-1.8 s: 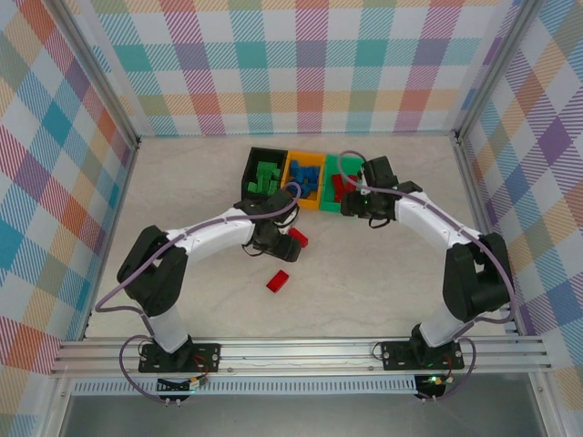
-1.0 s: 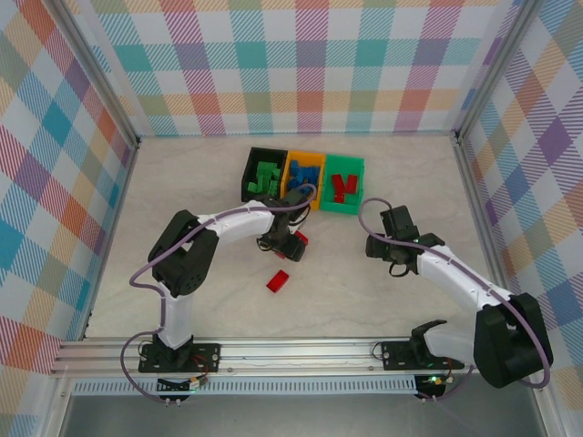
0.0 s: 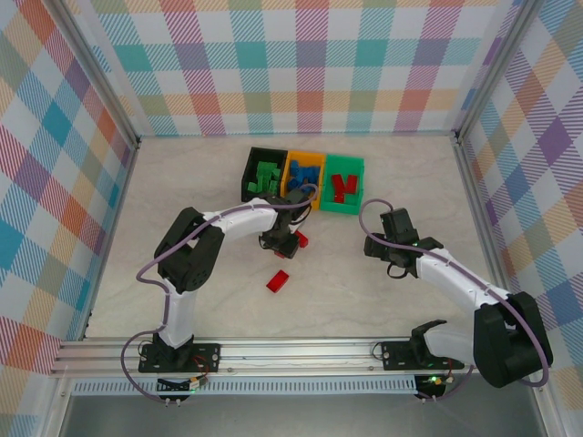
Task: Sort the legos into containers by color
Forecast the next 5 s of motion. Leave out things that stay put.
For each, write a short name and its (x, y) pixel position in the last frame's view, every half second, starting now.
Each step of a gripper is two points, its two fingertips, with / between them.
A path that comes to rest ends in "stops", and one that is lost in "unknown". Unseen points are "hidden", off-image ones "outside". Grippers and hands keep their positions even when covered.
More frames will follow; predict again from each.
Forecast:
red lego brick: (283, 250) hidden hidden (294, 226) (308, 203) (330, 185) (347, 171) stops
robot's left gripper: (279, 250)/(288, 255) (286, 250)/(294, 253) (283, 245)/(292, 248) (287, 236)/(296, 238) (306, 211)/(314, 212) (329, 194)/(337, 195) (332, 182)/(350, 183) (306, 208)/(325, 210) (292, 222)/(314, 224) (290, 232)/(313, 236) (287, 231)/(311, 239)

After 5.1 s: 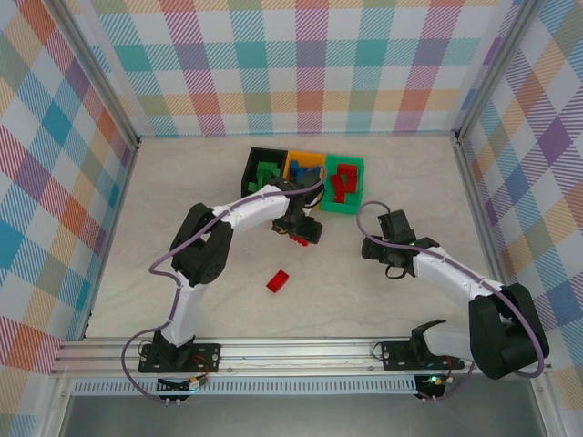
red lego brick: (301, 237) (301, 237) (299, 237) hidden hidden hidden (340, 185) stops
robot's left gripper: (287, 232)/(311, 240) (288, 236)/(310, 244) (290, 237)/(309, 244) (295, 236)/(312, 242) (317, 214)/(335, 217) (335, 180)/(358, 183) (309, 196)/(335, 199) (269, 228)/(296, 226) (240, 242)/(267, 234) (217, 242)/(243, 229) (219, 246)/(244, 233)
robot's right gripper: (368, 248)/(388, 251) (368, 248)/(388, 251) (368, 248)/(388, 251) (368, 248)/(388, 252) (368, 249)/(388, 252) (368, 247)/(388, 251) (368, 247)/(388, 251) (363, 249)/(382, 252) (307, 266)/(326, 265) (273, 288)/(292, 279) (271, 290)/(290, 280)

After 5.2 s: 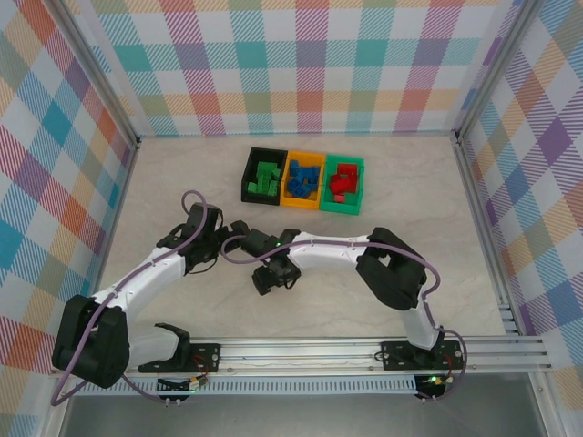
red lego brick: hidden hidden (277, 272) hidden hidden hidden hidden hidden (351, 194) stops
robot's left gripper: (219, 246)/(244, 233) (218, 247)/(243, 234) (213, 247)/(239, 234) (205, 249)/(230, 234) (205, 251)/(230, 236) (206, 252)/(231, 238) (206, 252)/(231, 238) (205, 251)/(230, 237) (188, 245)/(215, 229) (154, 237)/(187, 221) (150, 243)/(184, 232)
robot's right gripper: (264, 288)/(283, 278) (265, 285)/(284, 275) (265, 280)/(283, 272) (271, 274)/(282, 269) (276, 260)/(286, 256) (303, 216)/(313, 215) (337, 188)/(351, 189) (339, 201)/(357, 202) (371, 197)/(395, 197) (399, 197)/(435, 204) (409, 211)/(442, 220)

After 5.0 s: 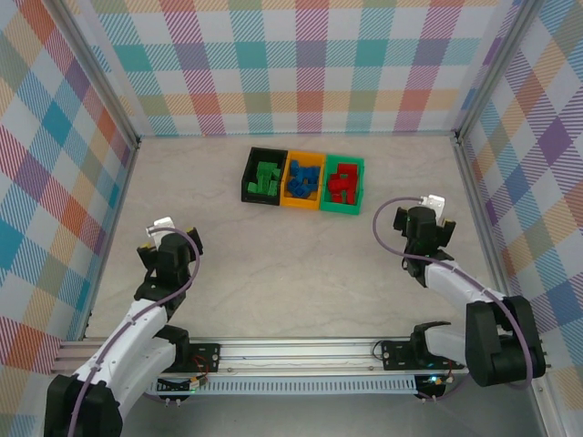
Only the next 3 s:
robot's left gripper: (150, 243)/(184, 232) (157, 234)/(189, 222) (176, 227)/(207, 221) (186, 212)/(217, 210) stops
robot's right gripper: (409, 211)/(442, 220) (399, 212)/(431, 218) (392, 211)/(424, 215) (386, 209)/(417, 210) stops

